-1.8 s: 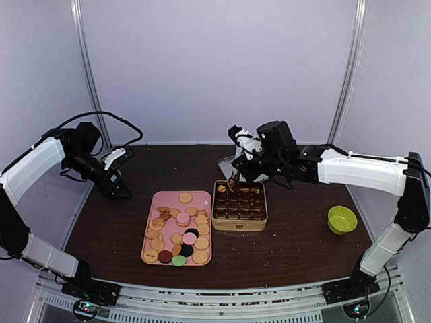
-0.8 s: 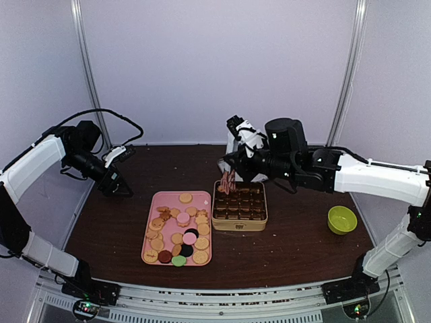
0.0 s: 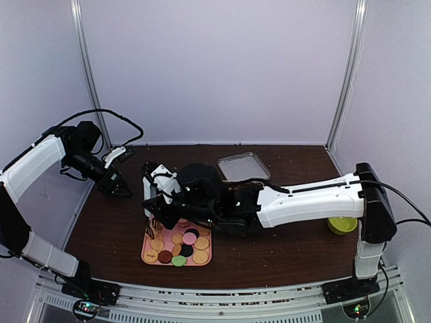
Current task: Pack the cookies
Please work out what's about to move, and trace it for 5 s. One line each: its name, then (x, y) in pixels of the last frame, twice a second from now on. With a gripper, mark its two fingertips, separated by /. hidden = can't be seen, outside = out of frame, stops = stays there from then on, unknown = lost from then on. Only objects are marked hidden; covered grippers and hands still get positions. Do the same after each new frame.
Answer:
metal tongs with white handles: (150, 205) (153, 222) (162, 222) (196, 187) (226, 158) (235, 162) (243, 165) (246, 164) (240, 164) (193, 202) (174, 214)
round tan cookie: (157, 244) (164, 243) (168, 242) (195, 207) (221, 178) (231, 182) (241, 185) (245, 188) (245, 190) hidden (245, 190)
robot's right gripper: (144, 203)/(152, 195) (139, 212)/(148, 203) (151, 214)/(157, 208) (160, 204)/(165, 199) (233, 141)/(239, 138) (246, 145)/(252, 143) (241, 151)/(247, 149) (240, 152)/(247, 149) (235, 144)/(241, 141) (180, 189)/(185, 183) (159, 202)/(166, 195)

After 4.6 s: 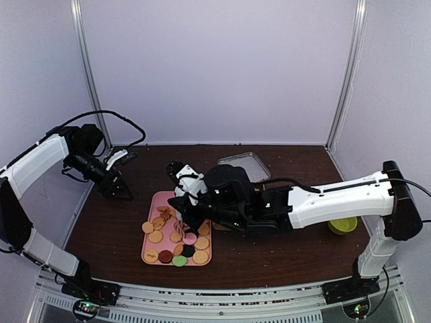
metal tongs with white handles: (181, 213) (172, 215) (170, 215) (169, 215) (177, 210) (219, 185) (261, 160) (262, 163) (260, 165) (259, 164) (245, 163)
round tan cookie: (176, 237) (176, 237) (175, 237) (173, 237) (179, 230) (220, 205) (260, 180) (261, 184) (258, 187) stops
robot's right gripper: (170, 200)/(175, 195) (158, 202)/(166, 195) (159, 201)/(167, 194) (158, 203)/(167, 194) (162, 199)/(167, 194) (214, 134)/(220, 132) (260, 139)/(266, 137) (255, 146)/(261, 144) (253, 149)/(259, 146) (252, 147)/(259, 144) (253, 142)/(259, 140)

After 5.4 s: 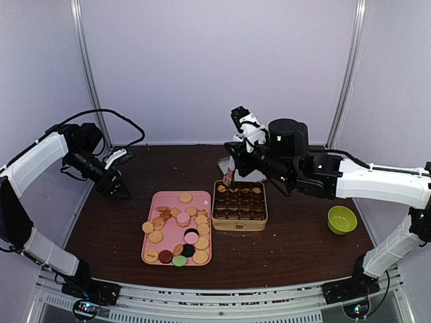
metal tongs with white handles: (234, 161) (190, 189) (152, 212) (145, 208) (144, 209) (149, 212) (154, 215) (160, 207) (156, 197) stops
robot's left gripper: (127, 190)/(131, 198) (118, 185)/(124, 193) (118, 186)/(124, 195) (113, 187)/(119, 195) (113, 188)/(119, 195) (113, 188)/(119, 195) (116, 191)/(121, 197) stops
robot's right gripper: (226, 145)/(232, 142) (169, 198)/(174, 193) (141, 198)/(147, 192) (130, 195)/(137, 189) (129, 192)/(138, 185) (128, 188)/(136, 182) (138, 193)/(144, 188) (150, 179)/(157, 175) (142, 170)/(148, 167) (139, 173)/(149, 168) (142, 178)/(152, 173)

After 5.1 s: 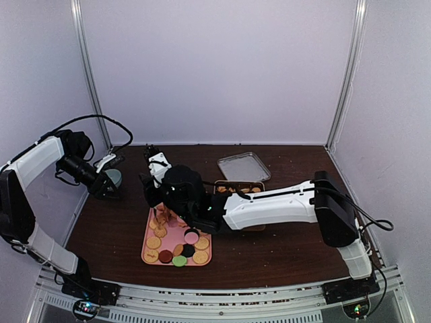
metal tongs with white handles: (156, 199) (157, 188) (157, 180) (148, 225) (139, 269) (140, 274) (140, 277) (140, 276) (140, 276) (140, 273) (147, 246)
dark red round cookie: (165, 256) (165, 256) (165, 256) (166, 250) (166, 245) stops
robot's left gripper: (117, 193)/(122, 199) (118, 193)/(123, 199) (131, 194)/(129, 201) (143, 202)/(137, 209) (146, 227)/(144, 238) (148, 254)/(142, 267) (144, 268)/(135, 282) (145, 271)/(139, 279) (144, 276)/(140, 281) (143, 279)/(142, 281) (150, 267)/(150, 267)
robot's right gripper: (141, 175)/(151, 170) (143, 174)/(148, 171) (142, 139)/(150, 136) (143, 134)/(151, 132) (193, 171)/(202, 167) (214, 174)/(222, 171) (221, 176)/(228, 173) (222, 177)/(228, 174) (224, 174)/(230, 172) stops

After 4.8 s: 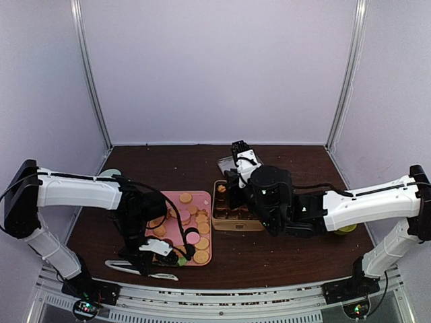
metal tongs with white handles: (141, 270) (157, 208) (166, 172) (171, 150) (171, 151) (173, 153) (182, 161) (192, 161) (178, 166) (175, 184) (173, 199)
robot's left gripper: (146, 275)/(146, 276) (159, 215)/(159, 216) (174, 151)/(174, 151) (171, 140)/(171, 140) (171, 141)/(170, 141) (171, 141)/(170, 141) (174, 148)/(173, 148) (170, 150)/(168, 151) (156, 142)/(144, 157) (150, 155)/(140, 170) (148, 181)/(141, 191)
robot's right gripper: (226, 173)/(230, 172) (222, 171)/(229, 168) (190, 163)/(195, 160) (168, 165)/(170, 163) (156, 161)/(157, 160) (155, 154)/(155, 154) (175, 163)/(174, 163) (176, 162)/(176, 162) (171, 168)/(172, 168) (177, 196)/(178, 195) (175, 207)/(176, 206)

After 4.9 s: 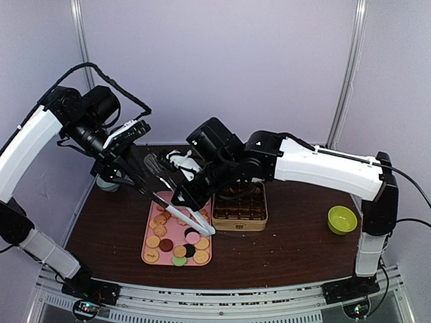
metal tongs with white handles: (173, 199) (174, 201) (174, 203) (176, 204) (179, 202) (176, 193) (174, 201) (175, 203) (177, 202) (186, 170) (189, 122)
robot's left gripper: (148, 178)/(141, 187) (148, 186)/(143, 195) (149, 197)/(146, 203) (149, 206)/(149, 206) (153, 200)/(153, 200) (155, 182)/(148, 193) (147, 190)/(138, 202) (150, 189)/(146, 195) (148, 202)/(148, 203) (159, 174)/(159, 174) (164, 130)/(163, 130)
robot's right gripper: (173, 203)/(174, 202) (174, 205)/(175, 204) (174, 209)/(175, 208) (176, 210)/(177, 209) (181, 205)/(182, 204) (172, 194)/(173, 194) (172, 206)/(173, 205) (173, 206)/(174, 205) (176, 210)/(179, 207) (207, 157)/(229, 148) (225, 131)/(236, 131)

